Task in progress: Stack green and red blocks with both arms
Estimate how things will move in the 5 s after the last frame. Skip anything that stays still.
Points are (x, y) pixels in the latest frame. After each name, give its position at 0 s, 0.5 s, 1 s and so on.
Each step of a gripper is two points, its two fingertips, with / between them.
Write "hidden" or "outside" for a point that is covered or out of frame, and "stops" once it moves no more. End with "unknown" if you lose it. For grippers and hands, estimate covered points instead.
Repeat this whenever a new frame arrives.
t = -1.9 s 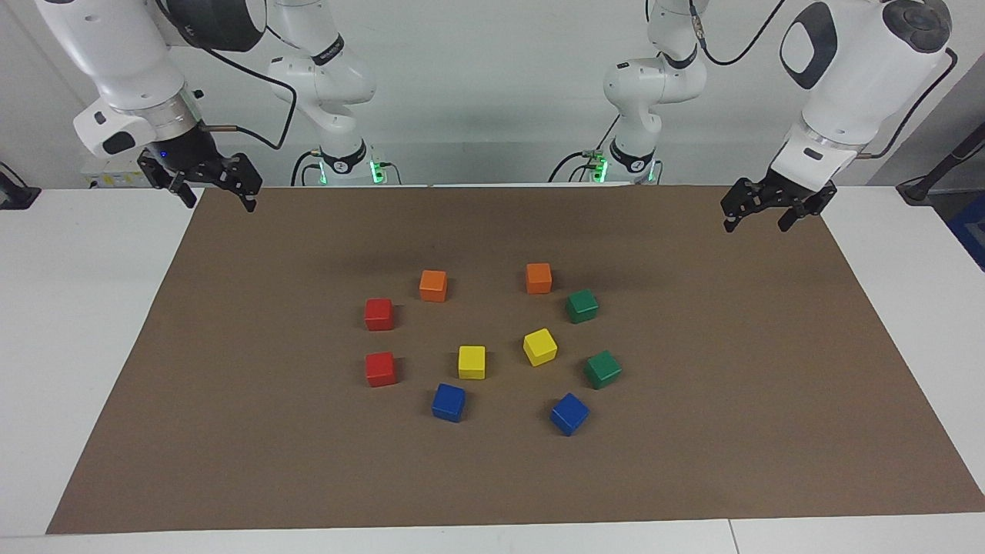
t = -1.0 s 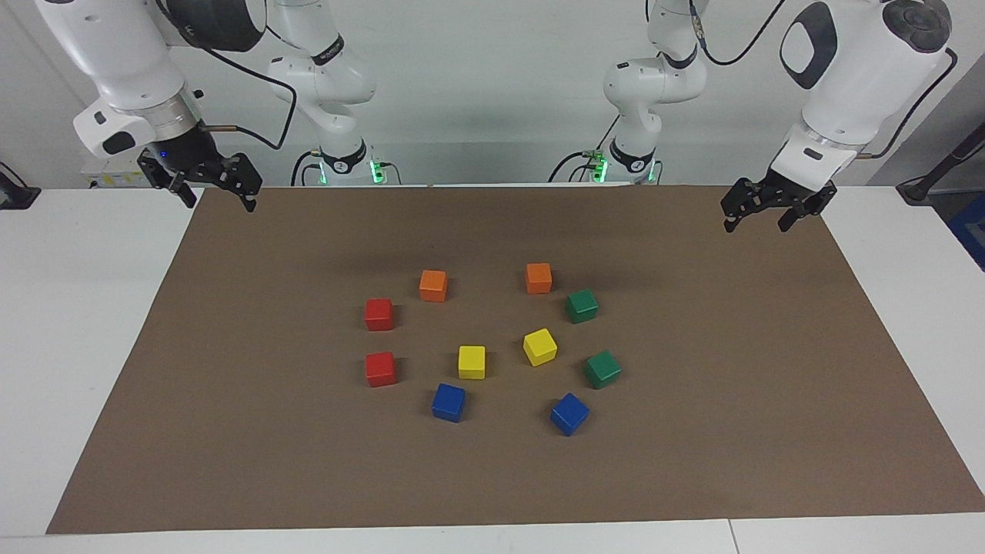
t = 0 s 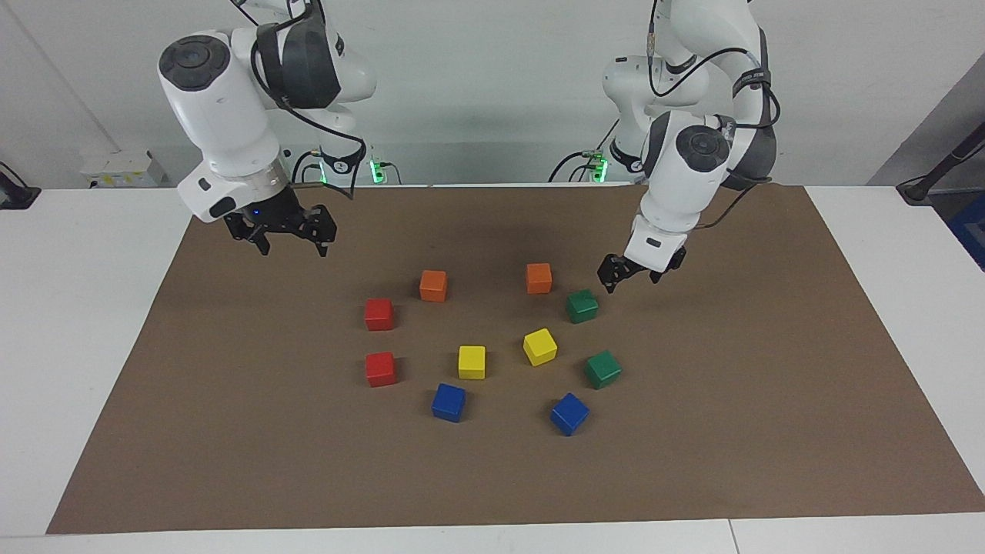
red block: (379, 314) (379, 314) (379, 314) (379, 314) (379, 314) (379, 314) (379, 314) (379, 315) (323, 316) (257, 317) (256, 325)
green block: (582, 306) (582, 306) (582, 306) (582, 306) (582, 306) (590, 306) (664, 315) (724, 328) (731, 336) stops
robot's left gripper: (612, 290)/(653, 280) (581, 301)/(617, 287) (565, 305)/(601, 293) (561, 305)/(598, 295) (561, 309)/(598, 299) (570, 309)/(593, 303) (638, 313)/(660, 307) (718, 325)/(740, 322) (711, 337)/(734, 334) (712, 338)/(734, 335) (725, 338)/(748, 336)
robot's right gripper: (268, 251)/(321, 253) (307, 291)/(356, 294) (338, 307)/(383, 311) (343, 307)/(386, 310) (353, 305)/(396, 306) (354, 306)/(396, 306) (355, 308)/(396, 308) (358, 316)/(399, 315) (363, 310)/(387, 311) (247, 315)/(274, 314) (251, 332)/(277, 331)

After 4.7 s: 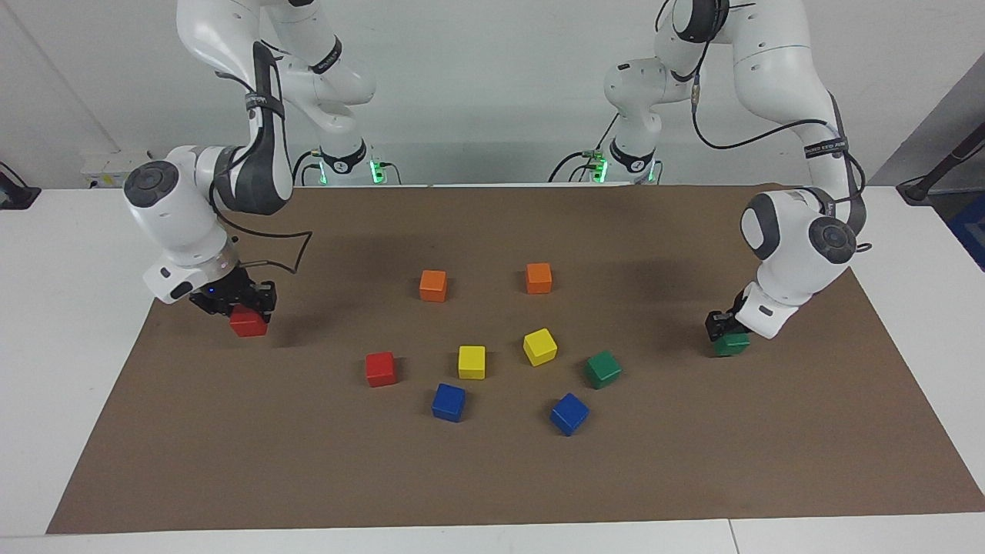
red block: (248, 322) (261, 326) (274, 331) (274, 331) (274, 331) (274, 331) (276, 332) (276, 332) (276, 332) (276, 332) hidden
robot's left gripper: (715, 338)/(738, 336) (727, 338)/(749, 335) (725, 338)/(747, 335) (724, 338)/(746, 335) (719, 340)/(752, 336) (727, 342)/(767, 336) (672, 352)/(709, 337) (598, 360)/(635, 343) (591, 372)/(628, 355) (584, 373)/(620, 357) (584, 376)/(619, 359)
robot's right gripper: (239, 321)/(266, 320) (254, 334)/(280, 332) (263, 331)/(288, 329) (263, 331)/(288, 329) (263, 332)/(288, 329) (263, 332)/(288, 330) (264, 334)/(289, 332) (254, 333)/(295, 329) (234, 324)/(283, 319) (273, 339)/(325, 333) (317, 357)/(368, 351)

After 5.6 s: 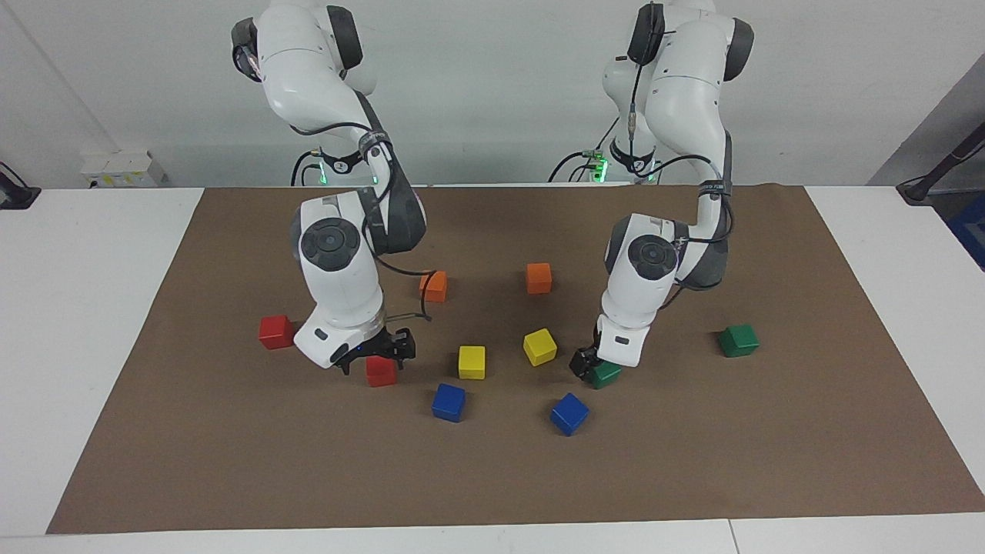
red block: (380, 369) (380, 369) (380, 369) (380, 369) (385, 369) (358, 359) (272, 332) (266, 319) stops
green block: (602, 369) (602, 369) (622, 355) (706, 332) (759, 323) (760, 328) stops
robot's left gripper: (583, 377)/(617, 359) (585, 377)/(614, 361) (609, 358)/(630, 347) (713, 326)/(737, 319) (741, 321)/(766, 318) (746, 327)/(770, 324) (745, 328)/(768, 324) (739, 329)/(763, 326) (739, 330)/(762, 328) (739, 333)/(763, 331) (725, 330)/(765, 326)
robot's right gripper: (348, 371)/(397, 366) (350, 377)/(397, 374) (353, 375)/(399, 373) (356, 375)/(400, 372) (371, 371)/(397, 372) (321, 357)/(349, 357) (257, 332)/(286, 331) (257, 320)/(284, 318) stops

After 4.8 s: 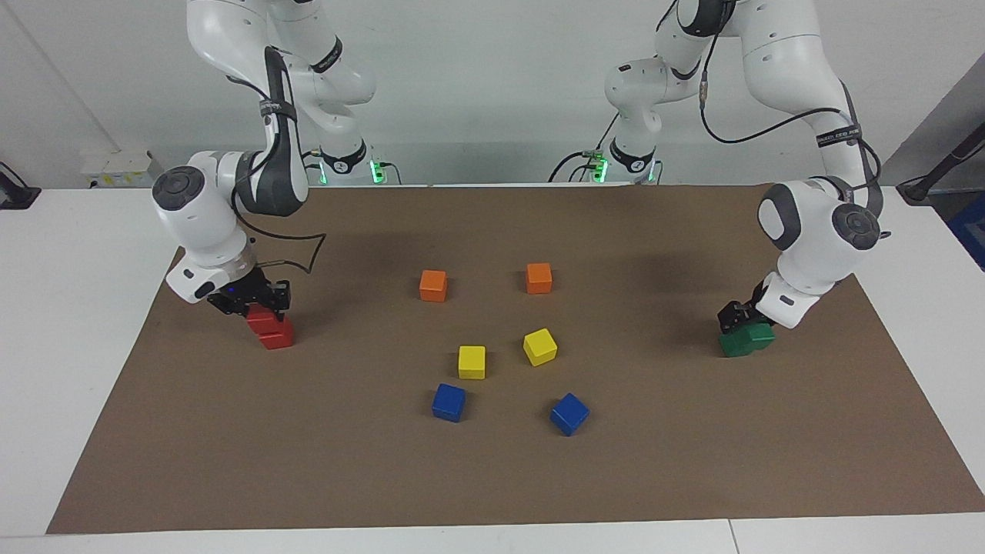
robot's left gripper: (727, 331)/(763, 327) (726, 328)/(766, 324) (743, 292)/(786, 287) (746, 254)/(792, 249) (736, 234)/(784, 232) (736, 228)/(785, 226) (733, 225)/(782, 224) (737, 218)/(786, 217) (743, 210)/(793, 209) (742, 212)/(793, 211) (738, 198)/(788, 198)
robot's right gripper: (253, 320)/(279, 318) (253, 320)/(280, 317) (254, 320)/(280, 317) (255, 320)/(281, 318) (255, 320)/(281, 318) (243, 319)/(288, 315) (225, 307)/(275, 303) (199, 260)/(255, 256) (187, 221)/(244, 218) (186, 200)/(242, 198) (184, 200)/(241, 198)

